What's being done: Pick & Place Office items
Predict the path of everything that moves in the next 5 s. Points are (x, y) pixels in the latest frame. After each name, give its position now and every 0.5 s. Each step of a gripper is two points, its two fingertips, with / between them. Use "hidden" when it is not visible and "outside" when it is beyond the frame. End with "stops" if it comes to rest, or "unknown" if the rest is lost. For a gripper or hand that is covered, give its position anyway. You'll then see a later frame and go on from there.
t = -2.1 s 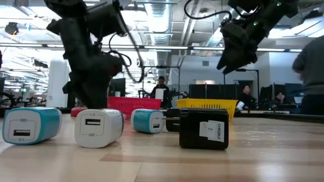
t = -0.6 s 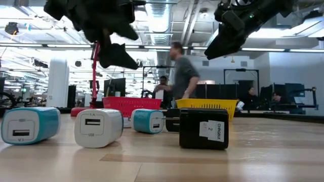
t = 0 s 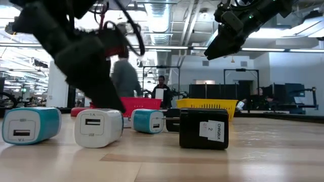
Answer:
white square charger: (120, 121) (120, 121) (129, 97) (141, 66) (148, 49) (152, 42) (156, 37) (164, 38) (182, 44) (189, 63) (196, 82)
robot's left gripper: (122, 114)/(125, 113) (114, 130)/(115, 134) (115, 130)/(116, 132) (137, 75)/(143, 63) (153, 48)/(159, 33) (154, 46)/(160, 30) (154, 45)/(161, 27) (155, 44)/(163, 22) (153, 42)/(160, 13) (150, 37)/(159, 13) (150, 36)/(160, 13)
robot's right gripper: (205, 55)/(208, 59) (205, 55)/(208, 59) (205, 55)/(208, 59) (204, 42)/(201, 45) (183, 31)/(179, 32) (161, 36)/(155, 34) (158, 38)/(156, 38) (163, 37)/(162, 37) (183, 40)/(182, 40) (209, 60)/(210, 61) (195, 81)/(197, 82)

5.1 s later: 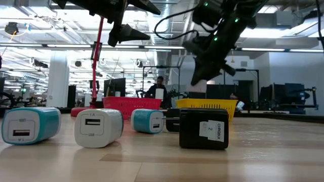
white square charger: (198, 85) (199, 92) (201, 98) (201, 101) hidden hidden hidden hidden hidden hidden hidden
robot's right gripper: (193, 85)/(195, 86) (191, 99)/(193, 99) (192, 101)/(194, 101) (191, 104)/(193, 104) (193, 105)/(195, 105) (198, 109)/(200, 110) (194, 106)/(200, 108) (213, 90)/(223, 93) (205, 103)/(220, 106) (196, 101)/(211, 106) (194, 102)/(209, 106)

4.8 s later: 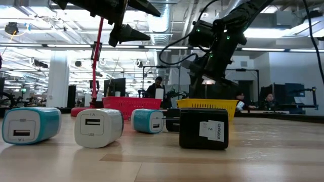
robot's left gripper: (150, 38)/(160, 16) (150, 38)/(160, 16) (150, 38)/(160, 16) (150, 38)/(159, 16) (150, 38)/(159, 17) (150, 38)/(159, 18) (150, 38)/(159, 18) (150, 38)/(159, 18) (150, 39)/(159, 18) (150, 38)/(159, 18) (153, 33)/(162, 9)
robot's right gripper: (191, 99)/(205, 105) (194, 103)/(207, 107) (196, 107)/(202, 108) (198, 106)/(201, 107) (215, 95)/(218, 96) (217, 107)/(221, 107) (207, 101)/(216, 102) (191, 95)/(202, 97) (191, 104)/(195, 104) (195, 90)/(198, 91) (181, 26)/(183, 28)

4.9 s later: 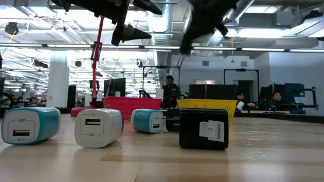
small black charger: (186, 48) hidden hidden hidden hidden (165, 2) (159, 27) (158, 28) (159, 29) (166, 38) (196, 69)
robot's left gripper: (152, 36)/(161, 14) outside outside outside outside (162, 3)/outside (156, 24)/(156, 20) (154, 27)/(154, 23) (154, 27)/(154, 23) (152, 30)/(151, 20) (146, 23)/(144, 5)
robot's right gripper: (185, 41)/(188, 43) outside outside outside outside outside/(187, 16) (170, 12)/(170, 30) (156, 19)/(156, 34) (156, 25)/(156, 28) (163, 28)/(163, 31) (198, 66)/(200, 68)

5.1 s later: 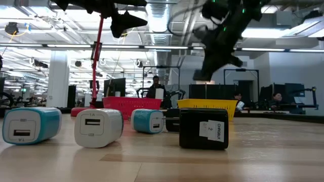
small black charger: (202, 75) (205, 95) hidden hidden hidden hidden hidden hidden hidden hidden hidden
teal and white USB charger: (32, 125) (32, 125) (32, 125) (32, 125) (32, 125) (32, 125) (32, 125) (32, 125) (32, 125) (25, 126) (69, 82)
robot's left gripper: (147, 23)/(146, 5) (148, 22)/(149, 6) (148, 22)/(149, 6) (148, 22)/(149, 6) (148, 22)/(149, 6) (146, 27)/(148, 10) (101, 43)/(78, 22) (76, 77)/(15, 68) (76, 103)/(5, 104) (53, 138)/outside (73, 103)/(38, 100)
robot's right gripper: (202, 74)/(204, 75) (204, 96)/(206, 96) (200, 108)/(203, 109) (199, 110)/(204, 111) (189, 86)/(200, 90) (203, 49)/(208, 56) (214, 59)/(219, 64) (211, 69)/(216, 75) (210, 69)/(214, 76) (207, 66)/(211, 74) (207, 66)/(211, 74)

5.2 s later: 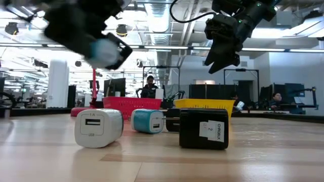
teal and white USB charger: (102, 53) (125, 76) (149, 48) (162, 24) (164, 19) (163, 14) (163, 9) (165, 2) stops
robot's left gripper: (110, 69)/(93, 61) (125, 82)/(127, 79) (156, 47)/(157, 39) (166, 28)/(166, 17) (167, 24)/(167, 12) (166, 20)/(166, 8) (166, 19)/(166, 6) (168, 10)/outside stops
robot's right gripper: (206, 65)/(210, 73) (194, 56)/(198, 64) (170, 31)/(172, 44) (165, 12)/(166, 28) (168, 9)/(167, 25) outside/(163, 15) outside (166, 4)/(166, 5) outside outside outside

